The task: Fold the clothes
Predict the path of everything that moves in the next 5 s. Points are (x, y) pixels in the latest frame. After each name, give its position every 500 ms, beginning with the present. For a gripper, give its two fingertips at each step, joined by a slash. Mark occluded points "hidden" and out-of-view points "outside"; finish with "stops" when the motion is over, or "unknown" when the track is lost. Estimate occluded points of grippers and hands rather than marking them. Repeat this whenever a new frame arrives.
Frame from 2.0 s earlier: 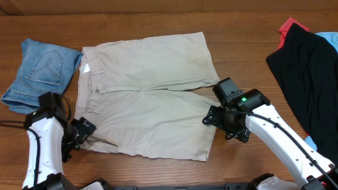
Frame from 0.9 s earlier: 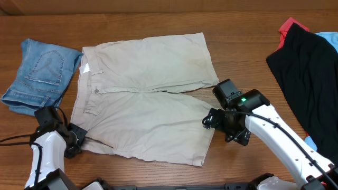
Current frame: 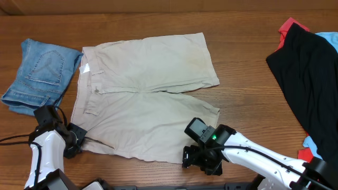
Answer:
beige shorts: (147, 100) (147, 100) (147, 100) (147, 100) (147, 100) (147, 100) (147, 100) (147, 100) (147, 97) (146, 93) (146, 90)
robot's left gripper: (80, 143)/(80, 143) (80, 144)/(81, 143) (81, 145)/(81, 144) (81, 145)/(81, 144) (81, 145)/(81, 144) (81, 144)/(81, 143) (80, 144)/(81, 143) (80, 144)/(81, 142) (80, 144)/(81, 142) (78, 142)/(79, 141) (77, 131)/(78, 131)
robot's right gripper: (184, 168)/(206, 173) (189, 169)/(207, 176) (193, 171)/(203, 174) (199, 173)/(205, 175) (194, 164)/(209, 168) (193, 162)/(209, 167) (190, 158)/(205, 164) (193, 159)/(204, 165) (198, 161)/(198, 162) (206, 155)/(207, 155) (227, 125)/(227, 125)

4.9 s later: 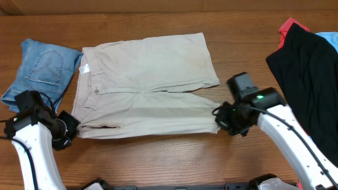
beige shorts: (146, 90) (148, 91) (155, 97) (155, 96) (153, 96) (151, 95) (149, 94) (148, 93) stops
robot's left gripper: (77, 133)/(77, 132) (80, 132)/(80, 131) (76, 130)/(77, 129) (75, 119)/(76, 118) (79, 111)/(79, 110) (81, 105)/(81, 105) (78, 101)/(79, 100) (73, 104)/(77, 99) (64, 111)/(74, 100) (58, 102)/(71, 86) (79, 95)/(79, 95)
robot's right gripper: (221, 127)/(221, 127) (242, 121)/(242, 121) (256, 110)/(256, 110) (233, 82)/(233, 82) (218, 52)/(218, 52) (213, 46)/(213, 46) (210, 45)/(210, 45) (204, 47)/(206, 47) (212, 50)/(221, 51) (208, 56)/(216, 57) (208, 67)/(213, 67)

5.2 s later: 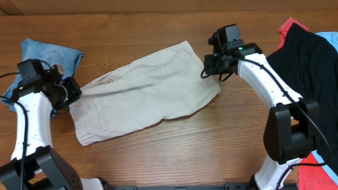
beige shorts: (145, 94) (145, 94) (145, 94) (145, 94) (144, 93) (143, 91) (143, 90) (143, 90) (143, 90) (146, 94) (155, 103)
robot's left gripper: (81, 91)/(81, 91) (89, 88)/(90, 87) (90, 81)/(90, 80) (118, 78)/(118, 78) (131, 79)/(133, 79) (128, 74)/(135, 72) (128, 75)/(135, 73) (121, 76)/(134, 73) (121, 97)/(133, 93) stops
robot's right gripper: (205, 68)/(210, 68) (199, 73)/(204, 72) (186, 79)/(191, 77) (162, 68)/(163, 68) (159, 75)/(159, 75) (174, 62)/(176, 61) (200, 53)/(208, 51) (202, 49)/(213, 47) (203, 79)/(217, 79) (210, 89)/(210, 89) (229, 114)/(230, 114)

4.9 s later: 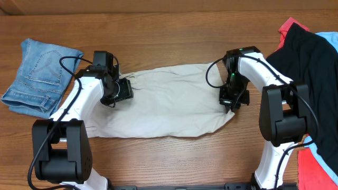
beige shorts: (155, 103) (156, 103) (156, 103) (156, 103) (158, 101) (163, 98) (164, 97) stops
robot's left gripper: (119, 98)/(132, 94) (118, 98)/(131, 93) (117, 96)/(130, 92) (117, 96)/(130, 91) (116, 96)/(130, 91) (116, 96)/(130, 91) (114, 91)/(128, 87) (113, 84)/(127, 80) (112, 87)/(126, 83) (111, 86)/(125, 80) (85, 93)/(104, 84)
robot's right gripper: (229, 114)/(229, 114) (220, 104)/(242, 108) (209, 68)/(223, 68) (208, 77)/(211, 77) (210, 70)/(210, 70) (214, 54)/(214, 54) (216, 62)/(224, 62) (212, 86)/(219, 86) (217, 104)/(225, 105) (220, 105)/(228, 106) (223, 104)/(231, 106)

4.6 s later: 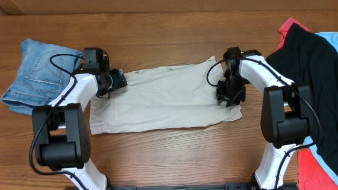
beige shorts: (165, 97) (167, 98) (168, 98) (170, 98) (166, 99) (158, 98) (149, 96) (141, 93) (139, 91) (137, 88) (134, 88)
robot's left gripper: (110, 87)/(124, 80) (82, 98)/(102, 89) (93, 111)/(111, 102) (104, 106)/(112, 101) (108, 103)/(109, 103) (91, 94)/(92, 94) (87, 87)/(88, 87) (92, 81)/(93, 80) (100, 68)/(101, 68) (100, 62)/(100, 62) (101, 61)/(102, 60)
robot's right gripper: (220, 104)/(228, 106) (223, 104)/(231, 106) (223, 104)/(232, 106) (224, 104)/(232, 106) (226, 104)/(235, 105) (188, 71)/(194, 71) (146, 100)/(152, 99) (133, 108)/(138, 107) (121, 100)/(126, 99) (113, 99)/(119, 98) (106, 106)/(113, 105)

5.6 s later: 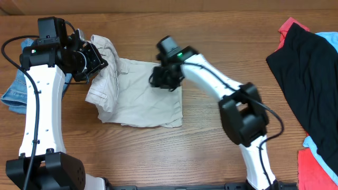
beige shorts: (135, 89) (137, 89) (141, 90) (144, 91) (147, 92) (148, 93) (149, 93) (149, 92) (149, 92) (152, 91) (156, 89)
robot's left gripper: (106, 64)/(106, 64) (114, 65)/(114, 65) (130, 63)/(130, 63) (136, 64)/(137, 64) (150, 68)/(151, 67) (149, 69)/(159, 66) (146, 71)/(158, 67) (128, 72)/(138, 70) (118, 95)/(127, 93) (116, 109)/(126, 107) (124, 105)/(135, 104)
robot's right gripper: (154, 87)/(162, 87) (170, 100)/(179, 101) (171, 100)/(179, 101) (171, 101)/(180, 101) (172, 102)/(181, 102) (172, 102)/(181, 102) (189, 99)/(201, 100) (183, 87)/(194, 87) (164, 107)/(174, 105) (175, 105)/(184, 104) (186, 83)/(200, 81)

